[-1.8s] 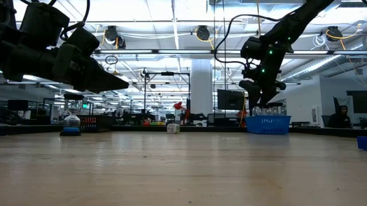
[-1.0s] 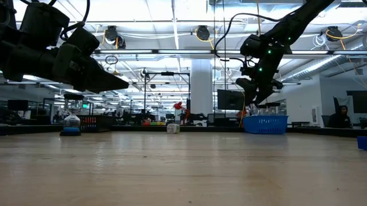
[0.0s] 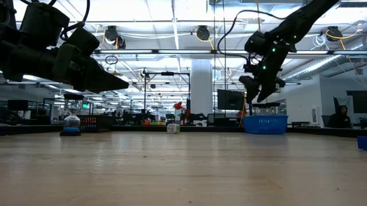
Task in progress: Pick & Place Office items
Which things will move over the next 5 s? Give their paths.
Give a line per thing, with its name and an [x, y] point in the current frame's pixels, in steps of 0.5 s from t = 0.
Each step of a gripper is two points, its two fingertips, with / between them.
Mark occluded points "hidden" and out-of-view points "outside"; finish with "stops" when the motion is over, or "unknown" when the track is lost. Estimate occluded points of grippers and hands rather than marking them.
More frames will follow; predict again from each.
robot's left gripper: [128, 85]/[128, 85] [128, 85]/[128, 85] [128, 85]/[128, 85] [128, 85]/[128, 85] [128, 85]/[128, 85] [128, 85]/[128, 85] [128, 86]/[128, 86] [134, 96]/[134, 95] [47, 103]/[47, 103] outside outside
robot's right gripper: [248, 103]/[258, 102] [267, 92]/[274, 91] [274, 108]/[275, 107] [274, 114]/[274, 114] [273, 114]/[274, 114] [271, 112]/[271, 111] [245, 80]/[245, 80] [236, 46]/[236, 46] stops

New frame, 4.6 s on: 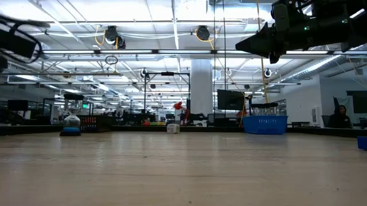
robot's left gripper: outside outside outside outside outside outside outside outside outside [31, 129]/[26, 130] [173, 110]/[176, 108]

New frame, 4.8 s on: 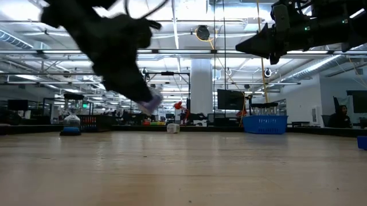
purple box with white lid: [150, 101] [203, 122] [224, 130] [226, 133] [225, 133] [225, 133] [225, 133] [225, 133] [225, 133] [241, 133] [253, 134]
robot's left gripper: [147, 105]/[148, 101] [199, 125]/[204, 125] [223, 131]/[228, 132] [216, 132]/[219, 136] [189, 110]/[188, 111] [164, 76]/[164, 76] [144, 98]/[144, 98] stops
robot's right gripper: [236, 47]/[236, 47] [236, 48]/[236, 48] [236, 48]/[236, 48] [236, 50]/[236, 50] [238, 55]/[239, 55] [226, 75]/[226, 75] [223, 86]/[224, 86] [209, 77]/[220, 82] [206, 95]/[219, 100] [215, 132]/[226, 129] [221, 122]/[230, 122]

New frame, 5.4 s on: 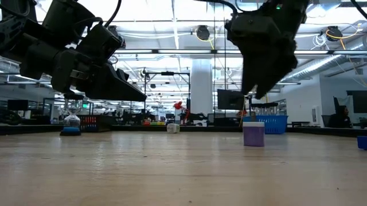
purple box with white lid: [253, 134] [253, 134] [253, 134] [255, 134] [275, 114] hidden hidden hidden hidden hidden hidden
robot's right gripper: [242, 93]/[255, 99] [243, 94]/[255, 100] [247, 123]/[256, 127] [249, 130]/[252, 131] [266, 111]/[267, 116] outside outside outside outside outside outside

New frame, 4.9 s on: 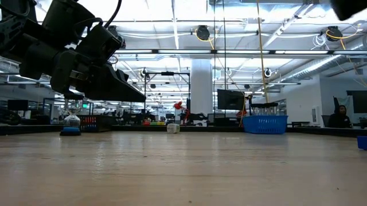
flat dark blue box: [365, 143] [365, 143] [365, 143] [365, 143] [365, 143] [355, 140] [304, 124] [254, 108] [217, 82] [201, 46] [200, 33]
robot's left gripper: [144, 99]/[143, 99] [144, 99]/[143, 99] [144, 99]/[143, 99] [143, 101]/[142, 101] [143, 101]/[142, 101] [143, 101]/[142, 101] [143, 101]/[142, 101] [144, 98]/[143, 98] [147, 74]/[146, 73] [168, 46]/[155, 32] [194, 27]/[191, 8]
robot's right gripper: outside [323, 75]/[324, 76] [345, 110]/[337, 110] [363, 109]/[341, 109] outside/[357, 130] outside/[360, 140] outside/[357, 137] [265, 100]/[262, 99] [200, 67]/[202, 70] [201, 25]/[202, 34] [203, 12]/[202, 22]

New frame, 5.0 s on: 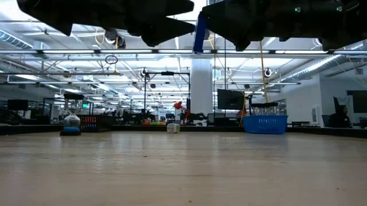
flat dark blue box: [200, 33] [195, 30] [190, 27] [159, 28] [109, 51] [97, 90] [99, 106] hidden hidden hidden hidden
robot's left gripper: [194, 27]/[191, 8] [197, 35]/[199, 17] [206, 36]/[211, 27] [170, 42]/[171, 39] [96, 59]/[102, 57] [96, 97]/[103, 98] [94, 110]/[101, 111] [94, 110]/[102, 112] [102, 82]/[102, 82] [63, 71]/[62, 71] [72, 89]/[74, 87]
robot's right gripper: [203, 12]/[202, 22] [204, 3]/[202, 14] [205, 0]/[203, 12] [203, 8]/[206, 23] [202, 26]/[206, 35] [203, 34]/[204, 35] [202, 32]/[202, 33] [202, 31]/[202, 32] [202, 38]/[202, 39] stops

